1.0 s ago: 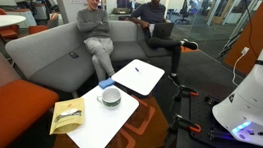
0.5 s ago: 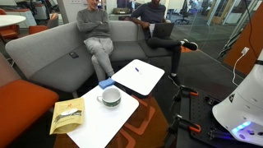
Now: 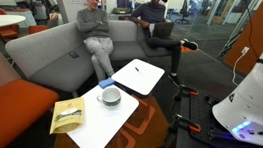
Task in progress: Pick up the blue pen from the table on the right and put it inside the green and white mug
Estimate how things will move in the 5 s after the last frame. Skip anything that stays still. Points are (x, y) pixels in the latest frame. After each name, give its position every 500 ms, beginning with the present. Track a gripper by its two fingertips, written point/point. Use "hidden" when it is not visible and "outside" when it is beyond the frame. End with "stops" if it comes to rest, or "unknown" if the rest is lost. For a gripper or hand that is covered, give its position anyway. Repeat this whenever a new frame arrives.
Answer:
gripper: outside/(164, 1) (165, 21)/(152, 24) (158, 38)/(147, 42) (158, 42)/(147, 46) (154, 45)/(144, 47) (152, 55)/(143, 57) (146, 60)/(137, 62) (142, 63)/(134, 65) (143, 67)/(135, 69) (140, 70)/(136, 72) (139, 70)/(137, 71)

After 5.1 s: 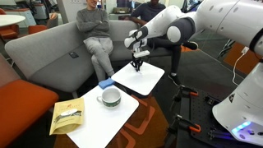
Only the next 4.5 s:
blue and white pen: (138, 72) (130, 65) (122, 64) (123, 66) (121, 68) (114, 72) (108, 80) (107, 90) (109, 96) (110, 99)
gripper: (139, 70)/(137, 71) (129, 64)/(128, 65) (119, 62)/(119, 63) (121, 66)/(121, 67) (123, 66)/(123, 67) (114, 69)/(114, 70) (105, 79)/(106, 79) (103, 91)/(105, 91) (105, 93)/(109, 94) (103, 87)/(111, 89)

